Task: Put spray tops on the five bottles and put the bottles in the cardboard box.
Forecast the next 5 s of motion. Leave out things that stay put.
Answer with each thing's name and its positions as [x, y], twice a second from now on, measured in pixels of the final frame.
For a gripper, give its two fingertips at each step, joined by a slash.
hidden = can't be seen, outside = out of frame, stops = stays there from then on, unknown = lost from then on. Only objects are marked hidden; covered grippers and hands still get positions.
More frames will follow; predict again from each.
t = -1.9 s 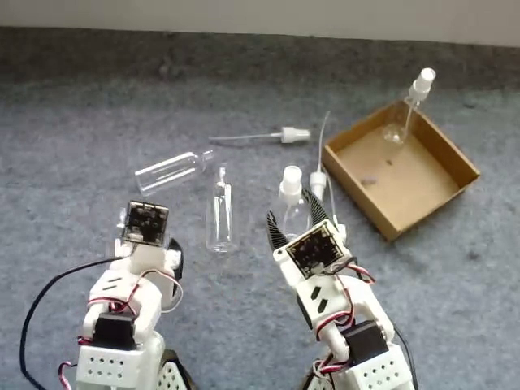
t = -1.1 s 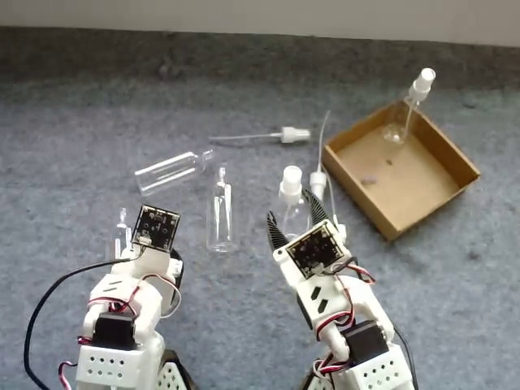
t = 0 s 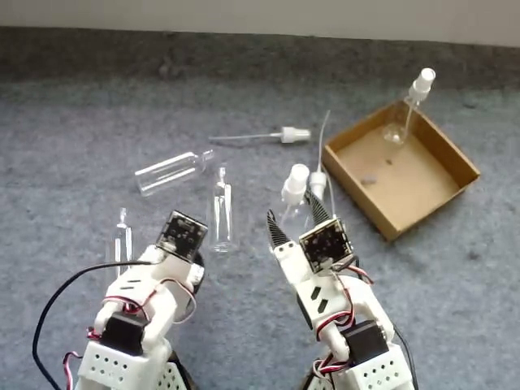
clear bottle with white spray top: [292, 208] [307, 196] [288, 195] [263, 204] [269, 203] [338, 189] [378, 167] [376, 145] [375, 123] [372, 117] [369, 122]
left gripper: [183, 245]/[197, 251] [243, 260]/[255, 272] [260, 256]/[270, 267] [248, 242]/[256, 255] [232, 228]/[243, 239] [229, 228]/[240, 238] [229, 228]/[240, 238] [229, 228]/[240, 238] [229, 228]/[240, 238] [227, 228]/[238, 237] [224, 227]/[235, 236]
right gripper: [269, 210]/[307, 190] [286, 188]/[329, 176] [268, 192]/[313, 176] [242, 204]/[285, 185] [250, 200]/[298, 184] [319, 180]/[369, 177] [360, 156]/[408, 159] [358, 135]/[402, 137] [355, 114]/[395, 114] [353, 108]/[392, 105] [350, 112]/[391, 106]

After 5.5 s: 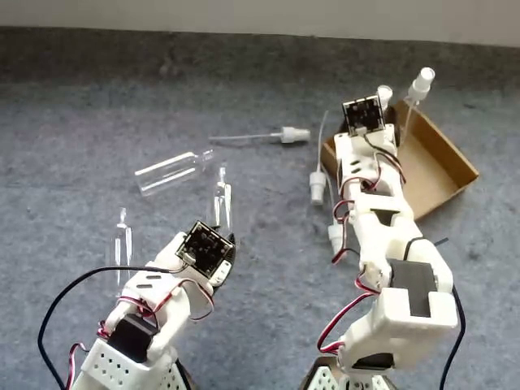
clear empty bottle: [222, 212] [222, 212] [222, 212] [222, 212] [222, 212] [222, 212] [222, 212] [220, 212] [220, 214] [235, 212] [272, 189]
left gripper: [220, 226]/[232, 234] [220, 226]/[232, 234] [220, 226]/[232, 234] [215, 224]/[227, 231] [189, 212]/[202, 217] [163, 201]/[178, 204] [138, 190]/[154, 191] [127, 186]/[142, 186] stops
right gripper: [348, 116]/[391, 106] [348, 116]/[398, 105] [349, 112]/[409, 101] [349, 106]/[418, 91] [321, 130]/[382, 114] [293, 154]/[345, 136] [261, 180]/[305, 162] [221, 201]/[263, 189] [206, 214]/[241, 205] [220, 214]/[251, 207] [255, 189]/[286, 178]

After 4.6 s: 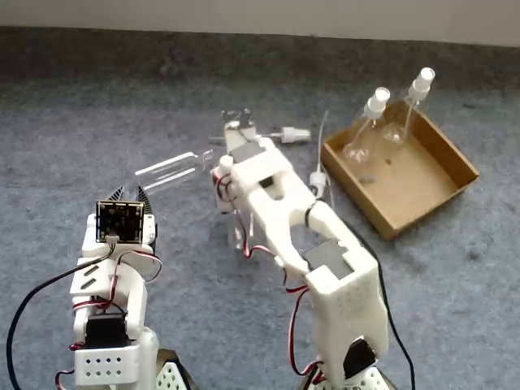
clear empty bottle: [240, 211] [280, 183] [304, 163] [296, 188] [296, 229] hidden hidden [294, 265] [293, 260] [292, 256] [296, 263]
left gripper: [124, 185]/[139, 185] [124, 185]/[139, 185] [128, 184]/[142, 184] [128, 184]/[142, 184] [128, 184]/[142, 184] [128, 184]/[142, 184] [129, 184]/[144, 185] [134, 184]/[149, 185] stops
right gripper: [226, 213]/[256, 206] [262, 184]/[293, 171] [291, 180]/[323, 164] [292, 221]/[320, 201] [290, 253]/[317, 234] [292, 262]/[318, 242] [291, 270]/[316, 249] [289, 279]/[311, 256] [287, 278]/[308, 253] [287, 274]/[307, 250] [288, 279]/[308, 256]

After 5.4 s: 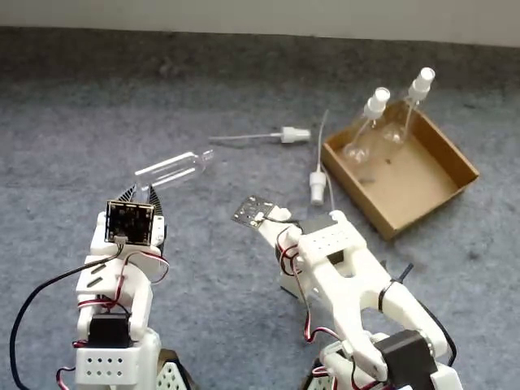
clear empty bottle: [299, 271] [302, 268] hidden [363, 221] [378, 221] [397, 222] [414, 222] [420, 223] [452, 228] [466, 236] [477, 238]
left gripper: [136, 184]/[151, 185] [136, 184]/[151, 185] [136, 184]/[151, 185] [147, 184]/[162, 186] [178, 184]/[192, 189] [212, 184]/[225, 192] [249, 185]/[261, 197] [294, 193]/[307, 205] [313, 205]/[327, 214] [312, 204]/[329, 209] [314, 206]/[332, 208]
right gripper: [288, 284]/[309, 262] [290, 282]/[313, 261] [300, 238]/[334, 220] [332, 218]/[372, 213] [356, 214]/[396, 215] [376, 211]/[415, 218] [394, 210]/[432, 221] [401, 212]/[438, 224] [436, 212]/[470, 233] [455, 219]/[484, 242] [469, 220]/[495, 246]

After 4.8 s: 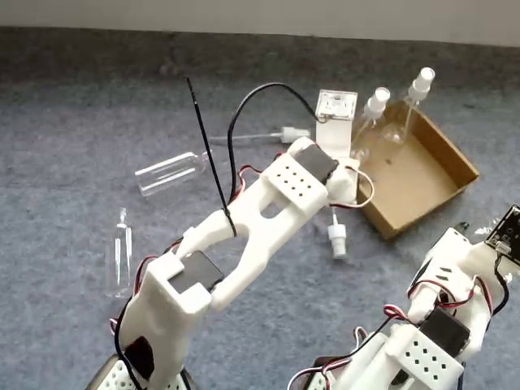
clear empty bottle: [475, 241] [480, 234] [491, 244] [494, 246] [494, 246] [494, 246] [493, 244] [492, 243] [492, 243] [486, 236] [446, 217]
white spray top with tube: [335, 223] [335, 223] [335, 223] [335, 223] [331, 224] [333, 225] [333, 225] [333, 225] [327, 224] [306, 223] [288, 205]
white spray top with tube: hidden hidden [319, 169] [319, 169] [315, 168] [317, 168] [317, 168] [317, 168] [311, 168] [299, 168] [299, 168]
left gripper: [312, 204]/[330, 206] [318, 209]/[336, 210] [326, 221]/[346, 222] [327, 225]/[365, 225] [321, 227]/[365, 228] [323, 222]/[367, 225] [324, 235]/[363, 242] [323, 238]/[362, 245] [318, 242]/[334, 248] [289, 243]/[304, 249] [265, 224]/[279, 234]
right gripper: [466, 223]/[493, 248] [473, 217]/[499, 243] [487, 224]/[509, 252] [491, 226]/[512, 254] [491, 226]/[512, 254] [491, 226]/[512, 254] [489, 224]/[511, 252] [488, 223]/[510, 252] [488, 223]/[510, 252] [480, 219]/[505, 245] [433, 200]/[467, 217]

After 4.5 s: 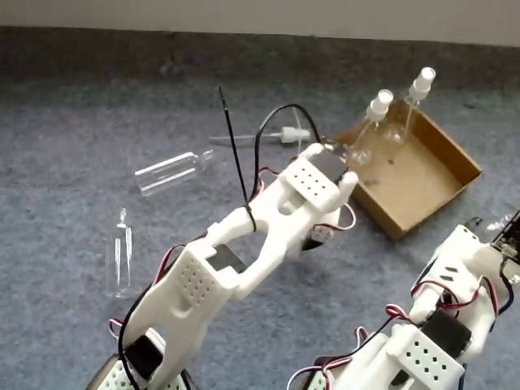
clear empty bottle: [486, 236] [446, 217] [380, 203] [308, 208] [291, 211] [297, 207] [314, 201] stops
white spray top with tube: [306, 223] [288, 205] [247, 197] [210, 211] [201, 240] [202, 229] stops
left gripper: [289, 243]/[304, 249] [265, 224]/[279, 234] [222, 213]/[233, 226] [183, 221]/[190, 236] [173, 238]/[175, 253] [174, 230]/[174, 246] [176, 225]/[176, 242] [175, 221]/[175, 239] [168, 221]/[179, 234] [162, 224]/[182, 233] [156, 227]/[183, 233]
right gripper: [480, 219]/[505, 245] [433, 200]/[467, 217] [358, 191]/[400, 192] [285, 204]/[322, 182] [268, 204]/[301, 181] [273, 199]/[307, 180] [291, 192]/[328, 178] [295, 190]/[333, 177] stops

